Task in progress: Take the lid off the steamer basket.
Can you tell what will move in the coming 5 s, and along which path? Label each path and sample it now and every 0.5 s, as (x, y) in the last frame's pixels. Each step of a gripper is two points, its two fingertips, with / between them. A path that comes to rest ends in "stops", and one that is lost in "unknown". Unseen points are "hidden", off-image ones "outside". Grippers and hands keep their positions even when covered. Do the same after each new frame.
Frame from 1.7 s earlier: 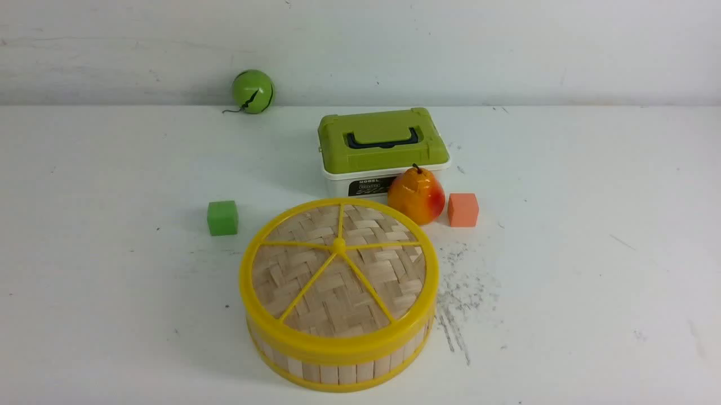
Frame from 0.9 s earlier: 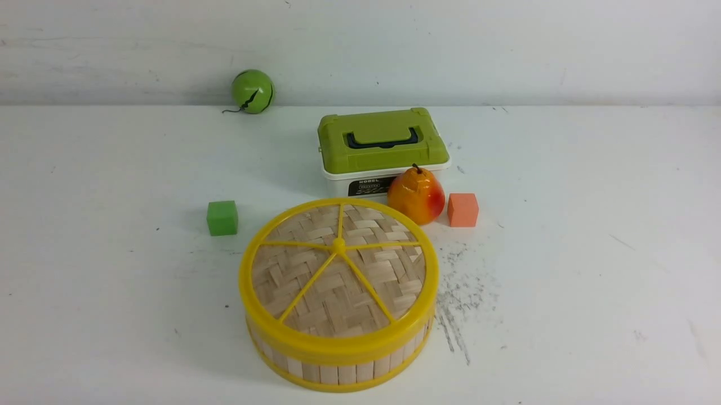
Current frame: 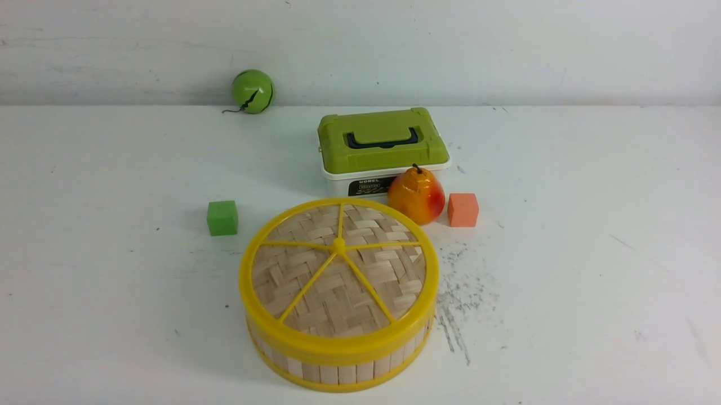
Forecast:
yellow-rimmed woven steamer lid: (339, 278) (339, 278) (339, 278) (339, 278) (339, 278) (339, 278) (339, 278) (338, 267) (336, 243) (484, 232) (612, 262)
robot's right gripper: outside outside outside outside (698, 261)/(699, 260) (460, 231)/(463, 228) (345, 236)/(375, 214) (325, 240)/(351, 222) (333, 240)/(341, 235) (415, 94)/(425, 87) (614, 239)/(626, 235)

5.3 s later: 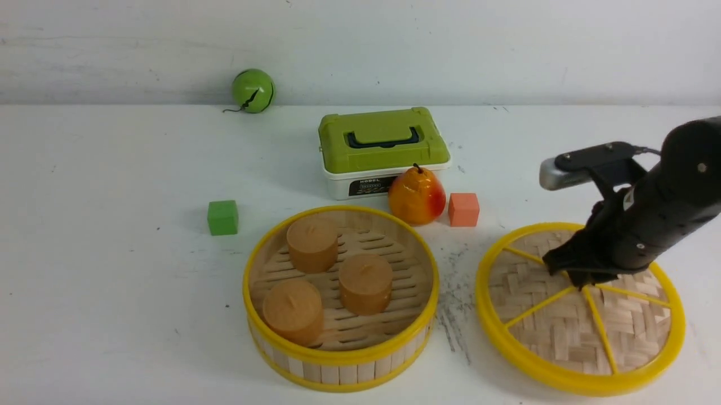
yellow-rimmed woven steamer lid: (580, 308) (570, 322) stops
robot's right gripper: (576, 273)/(587, 270) (562, 289)/(586, 283) (698, 164)/(712, 160) outside outside outside outside outside stops

